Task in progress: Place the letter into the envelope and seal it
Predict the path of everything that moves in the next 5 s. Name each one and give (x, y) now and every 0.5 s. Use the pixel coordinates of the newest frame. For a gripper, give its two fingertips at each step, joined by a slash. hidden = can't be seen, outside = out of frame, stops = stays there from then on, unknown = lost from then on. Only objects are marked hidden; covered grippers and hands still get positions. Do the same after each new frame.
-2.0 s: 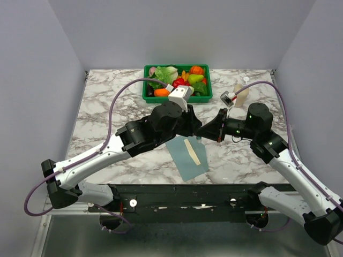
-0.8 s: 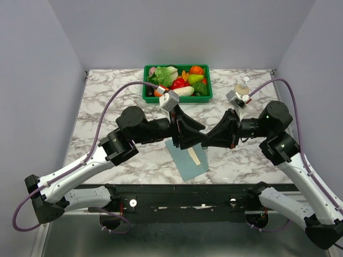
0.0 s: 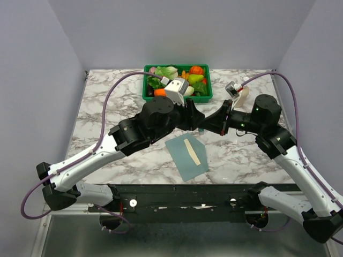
green and white glue stick: (201, 128) (201, 128) (202, 138) (203, 143) (202, 135) (201, 131) (201, 131) (201, 138) (205, 145) (206, 143) (204, 134)
robot's left gripper: (195, 112)/(204, 115) (200, 113)/(202, 113) (200, 123)/(200, 123) (204, 137)/(205, 146) (192, 116)/(201, 125) (192, 111)/(203, 115) (197, 115)/(203, 117) (202, 122)/(202, 122) (208, 145)/(208, 146) (195, 114)/(200, 132) (192, 111)/(204, 116)
robot's right gripper: (198, 123)/(198, 123) (198, 124)/(198, 124) (198, 131)/(198, 131) (203, 147)/(203, 147) (200, 134)/(200, 134) (198, 128)/(198, 128) (198, 127)/(198, 127) (198, 132)/(198, 132) (203, 147)/(203, 147) (203, 145)/(203, 145) (201, 130)/(201, 130)

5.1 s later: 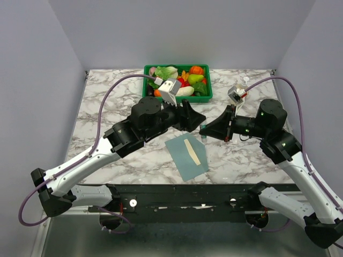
green and white glue stick: (203, 132) (203, 132) (203, 132) (204, 136) (204, 140) (204, 141) (203, 137) (202, 134) (202, 133) (204, 136) (204, 137)
robot's left gripper: (194, 112)/(205, 117) (198, 113)/(208, 116) (207, 116)/(207, 116) (215, 128)/(215, 128) (218, 128)/(214, 144) (182, 109)/(188, 115) (185, 121)/(188, 122) (199, 128)/(202, 129) (180, 121)/(192, 125) (193, 120)/(204, 123) (203, 124)/(208, 126)
robot's right gripper: (201, 130)/(201, 130) (201, 129)/(201, 129) (201, 128)/(201, 128) (203, 137)/(203, 137) (205, 145)/(205, 145) (203, 132)/(203, 132) (200, 130)/(200, 130) (199, 131)/(199, 131) (202, 134)/(202, 134) stops

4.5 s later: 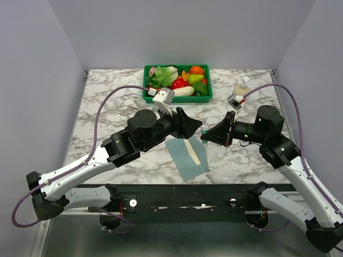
robot's left gripper: (191, 118)/(202, 122) (200, 123)/(209, 126) (208, 127)/(208, 127) (209, 125)/(209, 125) (211, 126)/(211, 126) (212, 126)/(212, 126) (172, 98)/(189, 106) (178, 123)/(188, 128) (190, 118)/(201, 125) (164, 124)/(179, 130) (169, 138)/(182, 149)
robot's right gripper: (202, 135)/(202, 135) (202, 135)/(202, 135) (201, 136)/(203, 133) (199, 137)/(201, 133) (199, 138)/(200, 136) (199, 138)/(200, 136) (199, 140)/(200, 138) (196, 138)/(197, 136) (193, 138)/(194, 137) (197, 140)/(199, 139) (197, 132)/(200, 131)

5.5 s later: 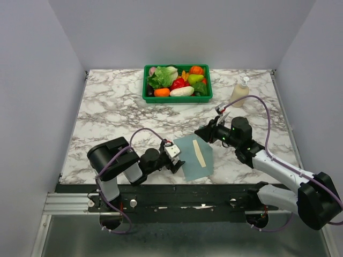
teal envelope: (195, 157) (195, 157) (196, 157) (194, 153) (194, 152) (195, 152) (193, 152) (190, 149) stops
robot's left gripper: (176, 147)/(185, 161) (180, 142)/(189, 157) (182, 152)/(190, 167) (176, 147)/(185, 161) (175, 145)/(184, 159) (182, 145)/(188, 159) (179, 146)/(185, 159) (176, 144)/(184, 157) stops
robot's right gripper: (195, 131)/(197, 130) (195, 131)/(197, 129) (195, 131)/(198, 130) (195, 131)/(198, 129) (195, 130)/(198, 129) (197, 128)/(199, 126) (197, 128)/(200, 126) (198, 129)/(200, 128) (193, 128)/(195, 127) (182, 130)/(185, 128) (181, 131)/(183, 130)

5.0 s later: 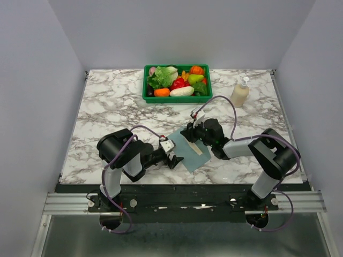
robot's right gripper: (181, 131)/(183, 130) (181, 133)/(183, 131) (182, 135)/(184, 133) (181, 136)/(183, 135) (181, 136)/(183, 135) (184, 138)/(186, 136) (182, 140)/(184, 138) (183, 140)/(186, 139) (185, 140)/(188, 139) (183, 143)/(186, 142) (188, 142)/(191, 142)

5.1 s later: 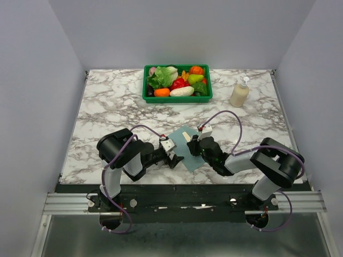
robot's left gripper: (175, 143)/(184, 156) (175, 143)/(184, 156) (175, 143)/(184, 156) (175, 143)/(184, 156) (175, 143)/(184, 155) (175, 142)/(184, 155) (175, 142)/(184, 155) (175, 142)/(184, 155) (175, 142)/(183, 153) (181, 125)/(181, 125) (185, 132)/(185, 132)
robot's right gripper: (189, 143)/(192, 142) (184, 147)/(187, 146) (191, 147)/(195, 147) (192, 145)/(195, 145) (194, 146)/(198, 145) (211, 125)/(215, 126) (204, 140)/(207, 139) (193, 148)/(196, 147) (192, 151)/(195, 150) stops

